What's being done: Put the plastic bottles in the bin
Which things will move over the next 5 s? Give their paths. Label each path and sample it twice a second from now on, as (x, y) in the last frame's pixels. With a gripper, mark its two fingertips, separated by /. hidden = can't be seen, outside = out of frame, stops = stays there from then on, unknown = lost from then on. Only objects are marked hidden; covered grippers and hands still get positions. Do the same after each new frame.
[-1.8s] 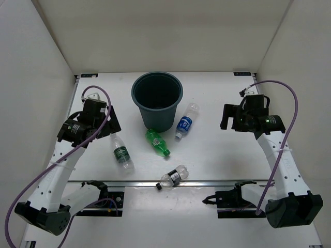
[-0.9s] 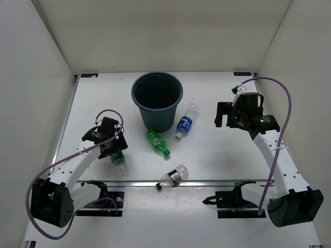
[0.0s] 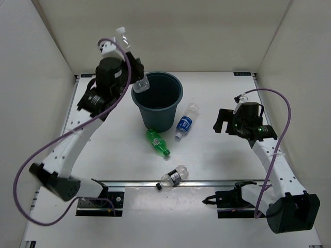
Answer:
clear bottle with dark green label: (133, 63) (156, 91) (152, 105) (154, 108) (155, 109) (152, 108) (150, 105) (150, 107) (153, 106) (155, 104) (155, 104)
clear bottle with blue label: (186, 121) (186, 121) (186, 121) (189, 120) (191, 106) (190, 64) (161, 86) (161, 106) (160, 106) (163, 103) (163, 103)
green plastic bottle: (157, 142) (157, 142) (157, 142) (157, 142) (157, 142) (157, 142) (157, 142) (157, 142) (157, 142) (155, 143) (143, 117)
dark teal bin: (157, 101) (157, 101) (157, 100) (157, 100) (157, 100) (157, 100) (157, 100) (157, 100) (159, 98) (161, 96) (161, 95)
robot's left gripper: (131, 69)/(142, 65) (144, 72)/(163, 70) (97, 120)/(115, 112) (104, 151)/(119, 142) (100, 141)/(116, 133) (102, 131)/(119, 124) (96, 134)/(113, 125) (120, 136)/(137, 130) (144, 145)/(160, 143) (150, 146)/(165, 143) (134, 137)/(147, 133)
robot's right gripper: (214, 127)/(233, 129) (212, 123)/(230, 125) (196, 106)/(213, 110) (184, 110)/(200, 114) (198, 103)/(207, 106) (189, 48)/(201, 48) (146, 66)/(165, 59) (177, 71)/(198, 67) (229, 117)/(249, 123) (227, 126)/(246, 132) (223, 126)/(242, 132)

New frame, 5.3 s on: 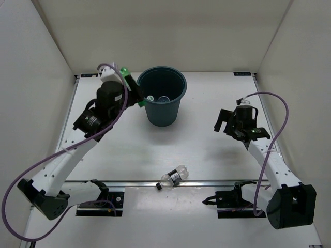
green plastic bottle: (132, 86) (158, 76) (157, 93) (156, 95) stops
clear bottle with black label: (173, 177) (173, 177) (173, 177) (173, 177) (173, 177) (173, 176) (169, 163) (165, 107) (162, 84) (161, 94) (161, 94)
robot's left gripper: (128, 93)/(142, 89) (153, 80)/(170, 78) (131, 96)/(150, 93) (106, 146)/(123, 140) (110, 151)/(127, 146) (113, 153)/(130, 149) (112, 153)/(128, 149) (110, 146)/(127, 140) (109, 141)/(125, 134) (105, 133)/(121, 126) (104, 126)/(120, 119)
robot's right gripper: (215, 126)/(234, 131) (205, 118)/(223, 122) (193, 127)/(212, 126) (179, 154)/(198, 154) (174, 166)/(193, 173) (168, 169)/(185, 176) (170, 158)/(181, 163) (166, 87)/(178, 90) (159, 78)/(178, 77) (220, 80)/(240, 86) (239, 120)/(259, 128)

